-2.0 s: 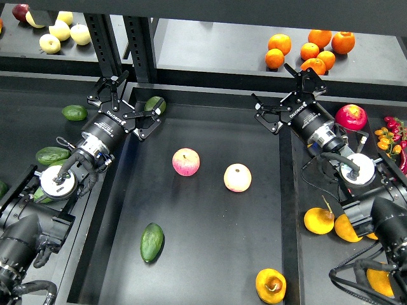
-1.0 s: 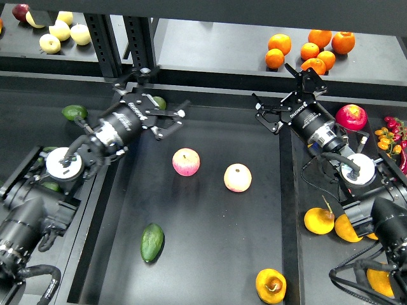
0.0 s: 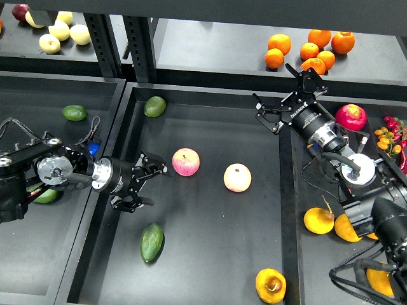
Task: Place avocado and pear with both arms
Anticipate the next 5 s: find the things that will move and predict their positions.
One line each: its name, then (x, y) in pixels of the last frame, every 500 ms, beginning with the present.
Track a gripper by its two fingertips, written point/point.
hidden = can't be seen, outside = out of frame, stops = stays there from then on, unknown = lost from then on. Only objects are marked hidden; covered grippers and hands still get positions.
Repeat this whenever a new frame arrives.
green avocado: (151, 242) (151, 242) (151, 242) (151, 242) (151, 242) (143, 253) (144, 249) (124, 213) (82, 192) (13, 187) (4, 201)
robot's left gripper: (162, 184)/(141, 208) (158, 199)/(134, 221) (155, 215)/(128, 234) (153, 221)/(126, 239) (155, 228)/(127, 246) (148, 237)/(123, 252) (146, 237)/(133, 246) (127, 205)/(115, 213) (60, 173)/(48, 183) (11, 174)/outside outside
robot's right gripper: (290, 66)/(259, 92) (290, 67)/(259, 93) (290, 69)/(259, 94) (289, 71)/(259, 97) (289, 71)/(259, 97) (290, 72)/(259, 97) (290, 72)/(259, 98) (290, 75)/(259, 100) stops

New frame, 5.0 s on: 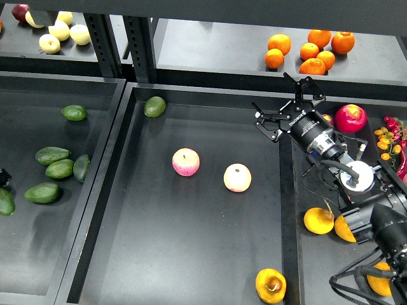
green avocado: (4, 201) (4, 214) (6, 220) (14, 219) (19, 222) (15, 223) (15, 223) hidden hidden hidden hidden
robot's left gripper: outside outside outside (3, 209)/outside (10, 202)/outside (53, 158)/(48, 189) (108, 116)/(122, 146) (143, 99)/(164, 127) (145, 94)/(168, 120) (133, 92)/(161, 116) (120, 78)/(153, 99)

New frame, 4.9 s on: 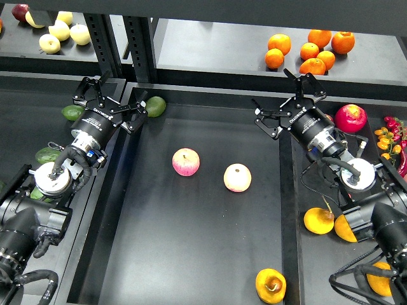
robot's left gripper: (121, 79)/(153, 100) (119, 78)/(152, 98) (121, 80)/(154, 101) (121, 82)/(153, 102) (122, 84)/(154, 105) (122, 86)/(154, 106) stops
robot's right gripper: (288, 71)/(258, 97) (246, 73)/(223, 107) (243, 92)/(239, 132) (284, 129)/(296, 163) (289, 169)/(306, 201) (289, 206)/(308, 239) (289, 231)/(309, 264) (280, 249)/(301, 281) (274, 255)/(294, 287) (270, 256)/(290, 287) (265, 259)/(283, 288)

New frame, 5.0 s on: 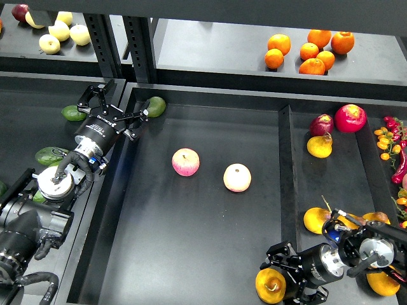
yellow pear: (271, 286) (269, 284) (267, 280) (255, 253) (268, 220) (296, 223) (329, 244) (342, 262) (342, 270) stops
robot's right gripper: (264, 259)/(283, 288) (269, 263)/(282, 284) (273, 264)/(278, 272) (268, 245)/(269, 247) (273, 211)/(273, 213) (316, 204)/(317, 206) (344, 232)/(344, 234) (361, 251)/(361, 254) (360, 262)/(361, 266) (354, 260)/(358, 275) (349, 248)/(358, 286)

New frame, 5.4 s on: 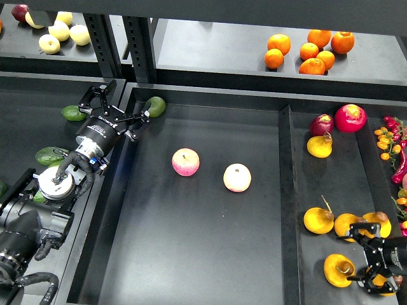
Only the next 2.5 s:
robot's left gripper: (126, 88)/(157, 109) (124, 87)/(156, 108) (123, 85)/(155, 106) (120, 82)/(152, 103) (121, 87)/(153, 108) (124, 83)/(155, 104)
robot's right gripper: (347, 237)/(355, 275) (354, 191)/(354, 228) (343, 121)/(326, 157) (287, 107)/(265, 140) (269, 80)/(241, 109) (284, 82)/(256, 109)

